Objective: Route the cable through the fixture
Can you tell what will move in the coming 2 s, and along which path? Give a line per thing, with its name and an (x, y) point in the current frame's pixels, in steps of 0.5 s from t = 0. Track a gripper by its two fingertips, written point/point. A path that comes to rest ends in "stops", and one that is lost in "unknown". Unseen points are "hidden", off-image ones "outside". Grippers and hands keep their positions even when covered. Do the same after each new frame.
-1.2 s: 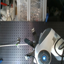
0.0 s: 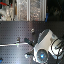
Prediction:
white cable with green tape: (32, 44) (32, 44) (32, 45) stops
robot's right gripper: (37, 44)/(38, 44) (37, 45)/(37, 44) (33, 46)/(33, 45) (31, 45)/(31, 45) (31, 45)/(31, 44)

